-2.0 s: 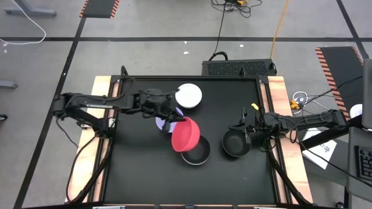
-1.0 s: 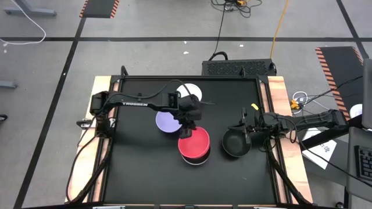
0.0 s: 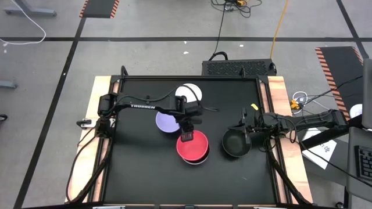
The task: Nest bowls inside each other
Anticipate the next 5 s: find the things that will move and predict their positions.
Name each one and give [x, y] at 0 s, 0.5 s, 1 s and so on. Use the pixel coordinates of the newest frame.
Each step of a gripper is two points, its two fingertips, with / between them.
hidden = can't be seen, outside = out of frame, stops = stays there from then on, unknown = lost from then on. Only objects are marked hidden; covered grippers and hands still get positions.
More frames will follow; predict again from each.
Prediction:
left gripper: [190, 134]/[192, 131] [190, 135]/[192, 132] [191, 137]/[192, 134] [191, 139]/[194, 135] [192, 142]/[196, 136] [191, 138]/[198, 134] [165, 119]/[173, 115] [156, 117]/[162, 113] [146, 112]/[151, 109] [143, 110]/[147, 107] [143, 111]/[146, 108]

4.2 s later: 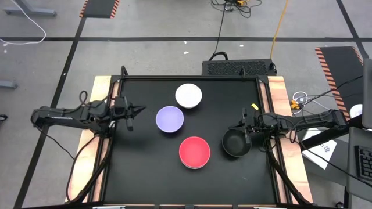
black bowl: [237, 143] [237, 143] [237, 143] [237, 143] [237, 143] [237, 143] [237, 143] [237, 144] [235, 143] [232, 140] [229, 136]
right gripper: [228, 128]/[228, 127] [228, 128]/[228, 127] [228, 128]/[228, 127] [228, 126]/[228, 124] [234, 121]/[233, 119] [239, 127]/[236, 123] [242, 133]/[237, 126] [242, 135]/[239, 128] [241, 133]/[239, 128] [238, 130]/[238, 127] [234, 124]/[233, 121]

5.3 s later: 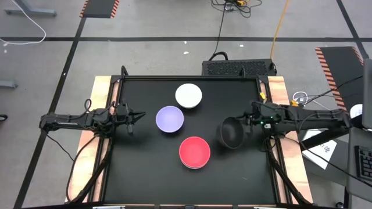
black bowl: [230, 133] [227, 134] [219, 138] [211, 140] [204, 142] [201, 145] [198, 150] stops
right gripper: [235, 120]/[235, 117] [233, 120]/[233, 118] [222, 123]/[221, 121] [211, 126]/[210, 123] [202, 128]/[201, 125] [199, 132]/[198, 129] [198, 137]/[197, 134] [197, 140]/[196, 136] [198, 140]/[194, 134] [200, 136]/[194, 129] [207, 134]/[202, 128]

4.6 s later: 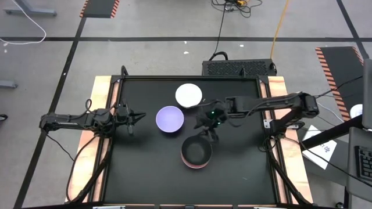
left gripper: [144, 115]/[146, 113] [144, 115]/[146, 113] [144, 115]/[146, 113] [144, 115]/[146, 113] [144, 115]/[146, 113] [142, 107]/[144, 104] [144, 96]/[144, 93] [154, 94]/[157, 92] [157, 105]/[160, 102] [158, 111]/[163, 107] [161, 115]/[165, 111]
right gripper: [200, 135]/[194, 128] [209, 133]/[204, 129] [218, 132]/[215, 129] [224, 131]/[223, 129] [227, 132]/[226, 130] stops

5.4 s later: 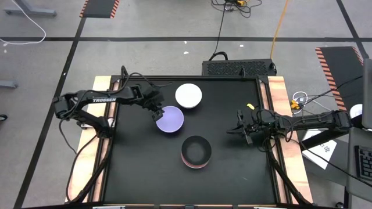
lavender bowl: [170, 119] [170, 119] [170, 119] [166, 121] [162, 122] [159, 124] [155, 129] [152, 138] [158, 139] [174, 143] [191, 139]
left gripper: [161, 115]/[165, 110] [162, 116]/[166, 110] [164, 115]/[163, 110] [162, 114]/[162, 110] [160, 113]/[160, 110] [158, 113]/[159, 110] [152, 117]/[153, 114] [146, 125]/[147, 122] [153, 127]/[154, 124] [176, 129]/[176, 127] [195, 125]/[196, 123]

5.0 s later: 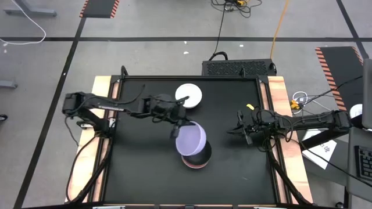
lavender bowl: [191, 139] [192, 143] [193, 147] [193, 149] [191, 151] [193, 154] stops
left gripper: [195, 125]/[196, 123] [196, 130]/[197, 128] [197, 134]/[199, 132] [196, 138]/[198, 135] [194, 140]/[196, 137] [194, 143]/[197, 139] [195, 145]/[200, 141] [193, 141]/[200, 138] [194, 141]/[199, 138] [196, 138]/[199, 136] [193, 141]/[199, 139]

